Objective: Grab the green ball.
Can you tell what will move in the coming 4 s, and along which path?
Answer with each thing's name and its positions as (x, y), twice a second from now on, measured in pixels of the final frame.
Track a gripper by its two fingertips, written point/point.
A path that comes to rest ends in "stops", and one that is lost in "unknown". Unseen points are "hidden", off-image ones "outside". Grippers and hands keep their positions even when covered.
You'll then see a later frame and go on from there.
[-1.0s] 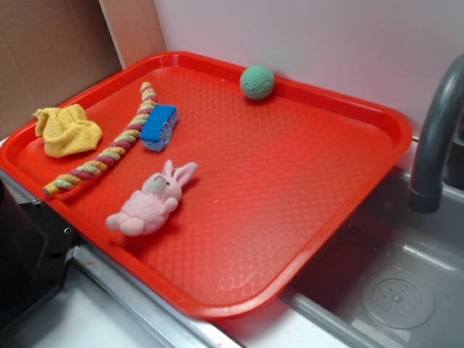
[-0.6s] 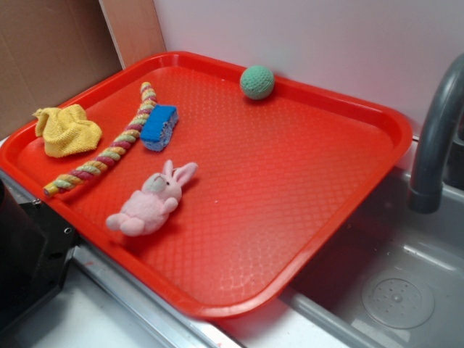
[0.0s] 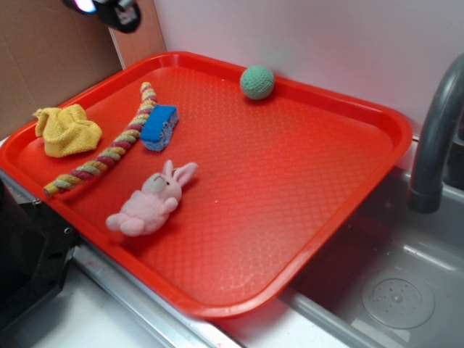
green crocheted ball: (257, 82) (257, 82) (257, 82) (257, 82) (257, 82) (260, 83) (261, 84) (255, 79) (185, 51)
robot's right gripper: (97, 16)/(132, 29) (106, 22)/(141, 34) (172, 57)/(209, 68) (199, 76)/(234, 88) (211, 79)/(245, 93) (239, 84)/(268, 101) (251, 88)/(271, 104) (256, 90)/(266, 100) (169, 55)/(180, 60)

